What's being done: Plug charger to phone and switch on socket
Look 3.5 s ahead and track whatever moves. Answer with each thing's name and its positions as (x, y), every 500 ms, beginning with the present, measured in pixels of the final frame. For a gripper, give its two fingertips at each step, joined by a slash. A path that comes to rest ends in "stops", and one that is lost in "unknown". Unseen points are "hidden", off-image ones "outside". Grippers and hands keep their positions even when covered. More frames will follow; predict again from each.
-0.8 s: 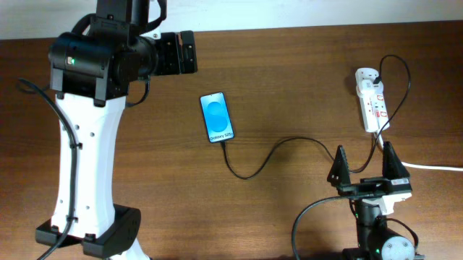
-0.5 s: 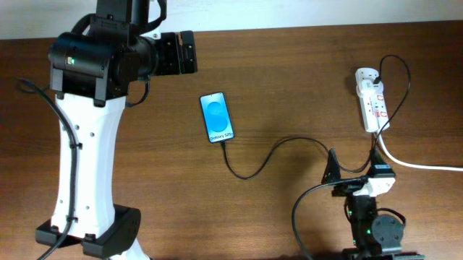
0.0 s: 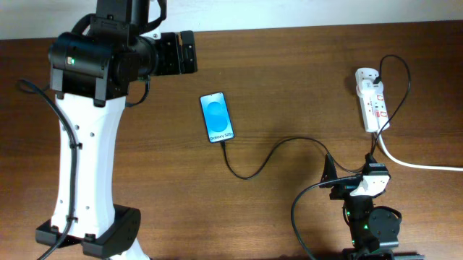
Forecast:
robot's left gripper: (147, 57)/(192, 53) (139, 60)/(185, 55) (140, 113)/(180, 112) (129, 161)/(167, 162) (121, 167)/(160, 165) stops

